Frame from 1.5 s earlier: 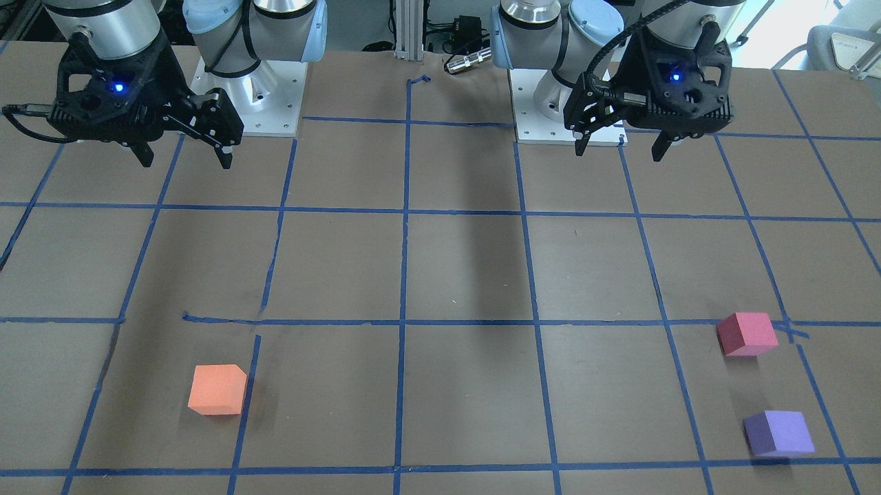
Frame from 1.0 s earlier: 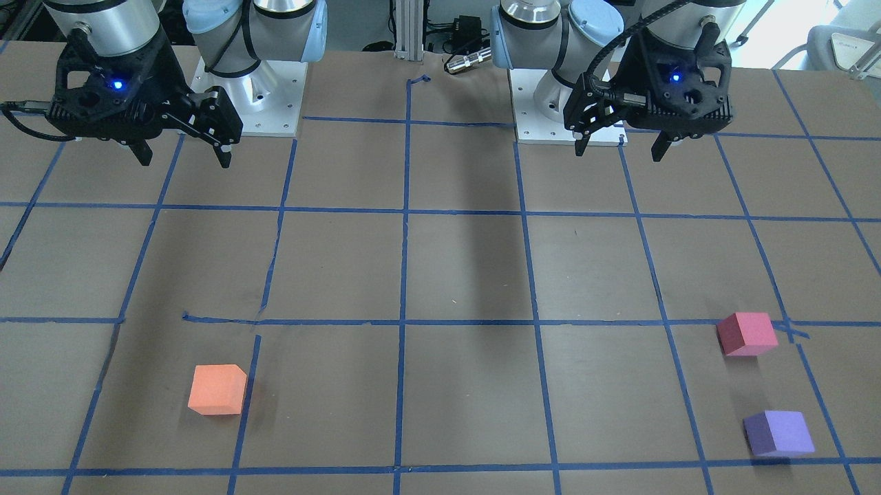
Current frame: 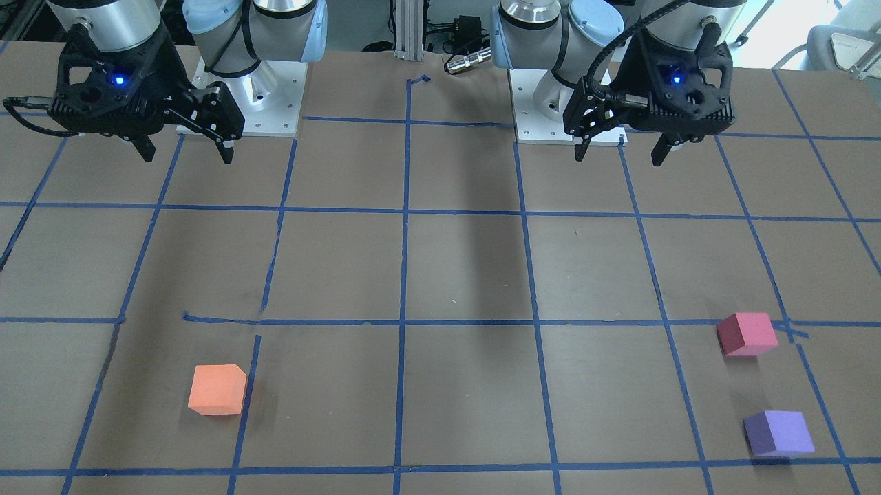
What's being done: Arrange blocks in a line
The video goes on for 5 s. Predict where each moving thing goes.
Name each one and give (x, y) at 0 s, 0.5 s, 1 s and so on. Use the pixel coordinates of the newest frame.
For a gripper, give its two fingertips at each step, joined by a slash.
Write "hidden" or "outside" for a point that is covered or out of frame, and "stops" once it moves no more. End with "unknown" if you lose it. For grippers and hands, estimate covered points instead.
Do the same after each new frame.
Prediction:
robot's right gripper: (227, 159)/(155, 157) (227, 159)/(154, 157) (226, 160)/(154, 157) (227, 162)/(155, 160) (228, 180)/(157, 178) (229, 252)/(161, 250) (234, 344)/(170, 343) (223, 387)/(163, 388) (227, 397)/(169, 399) (243, 394)/(188, 397) (237, 397)/(201, 399)

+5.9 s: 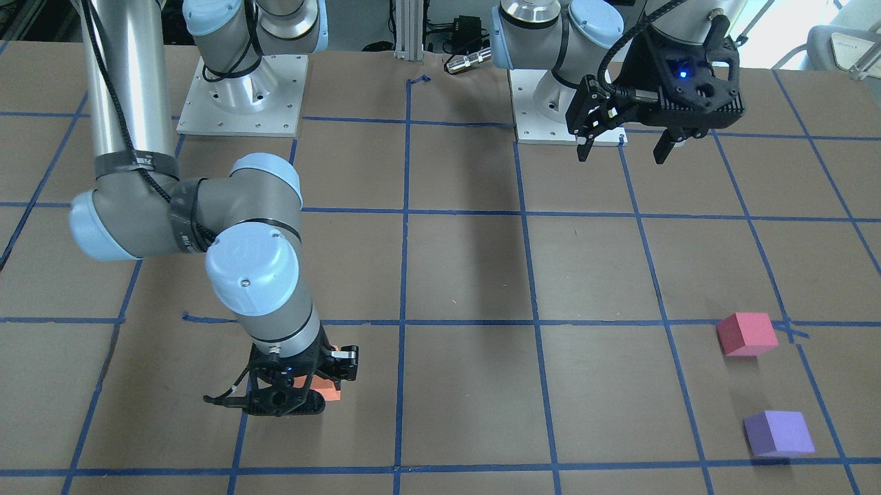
orange cube: (318, 380) (392, 378) (413, 376) (428, 373) stops
robot's left gripper: (652, 160)/(583, 158) (653, 160)/(583, 158) (652, 160)/(583, 158) (652, 160)/(583, 158) (653, 160)/(583, 158) (652, 170)/(583, 168) (646, 217)/(579, 215) (628, 300)/(567, 298) (612, 340)/(555, 339) (590, 364)/(532, 361) (509, 375)/(451, 373)
robot's right gripper: (337, 383)/(302, 384) (413, 383)/(380, 385) (436, 379)/(404, 381) (445, 377)/(413, 378) (459, 371)/(403, 373) (441, 340)/(380, 341) (353, 279)/(282, 282) (308, 229)/(238, 231) (270, 220)/(201, 225) (260, 201)/(189, 205) (255, 196)/(184, 199)

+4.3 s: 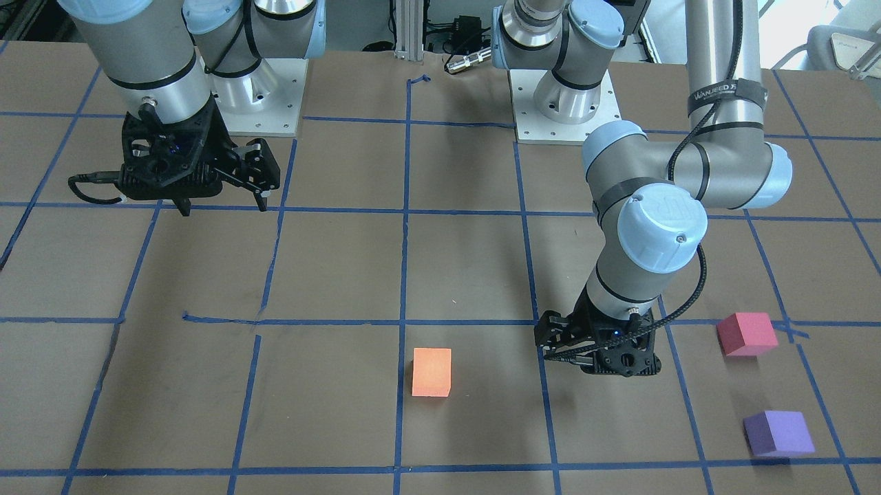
orange cube: (432, 373) (432, 373) (432, 373) (432, 373) (432, 373) (432, 373) (441, 373) (449, 373) (524, 374) (614, 376) (695, 377)
robot's left gripper: (606, 354)/(549, 352) (548, 369)/(490, 366) (471, 381)/(414, 380) (456, 385)/(400, 379) (458, 377)/(404, 370) (458, 375)/(406, 370) (450, 375)/(415, 373) (453, 375)/(423, 374) (542, 380)/(510, 383) (658, 376)/(627, 378) (760, 362)/(728, 364)
robot's right gripper: (262, 207)/(192, 211) (257, 199)/(186, 203) (253, 194)/(181, 197) (252, 184)/(179, 187) (251, 176)/(178, 180) (250, 176)/(177, 179) (251, 174)/(178, 177) (251, 171)/(179, 172) stops

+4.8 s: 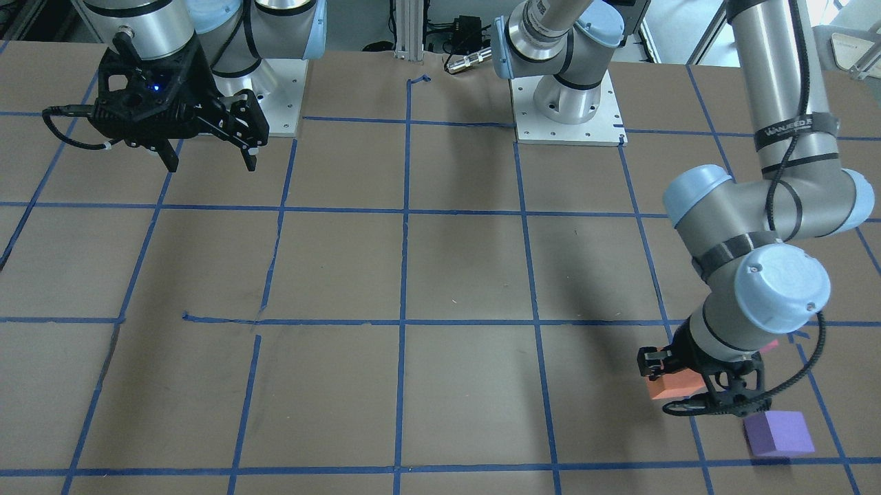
orange cube: (674, 377) (736, 377) (793, 378) (788, 378) (784, 378) (779, 378) (776, 379) (770, 380) (766, 380) stops
robot's left gripper: (725, 365)/(693, 367) (799, 366)/(767, 366) (802, 378)/(770, 375) (792, 378)/(761, 375) (791, 379)/(761, 377) (788, 379)/(759, 378) (788, 379)/(759, 378) (779, 381)/(751, 381) (772, 383)/(745, 382) (770, 382)/(743, 382) (774, 378)/(733, 376)

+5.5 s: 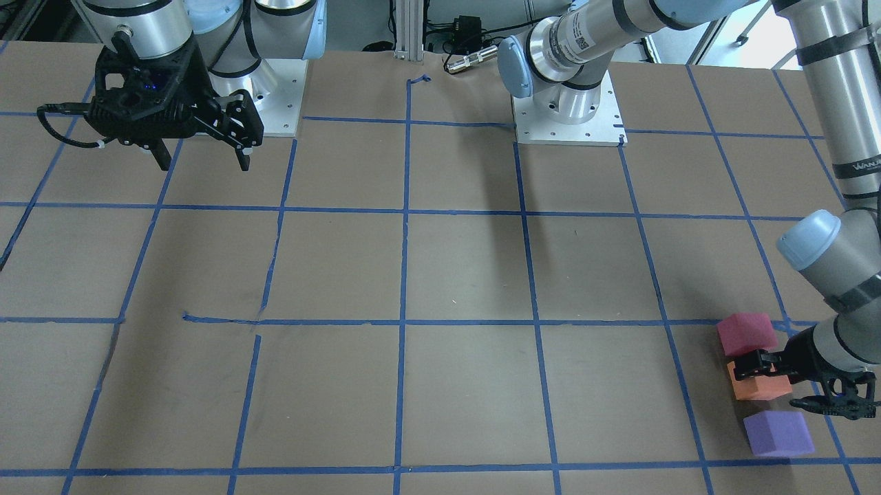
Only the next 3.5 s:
robot's left gripper: (791, 378)/(741, 376) (829, 343)/(771, 340) (873, 260)/(805, 257) (854, 202)/(784, 202) (730, 196)/(661, 205) (643, 177)/(573, 185) (625, 163)/(556, 167) (619, 165)/(550, 165)
robot's right gripper: (244, 167)/(171, 166) (243, 167)/(170, 166) (242, 166)/(170, 166) (241, 165)/(168, 164) (231, 158)/(157, 155) (237, 158)/(165, 155) (245, 155)/(174, 154) (260, 154)/(190, 156)

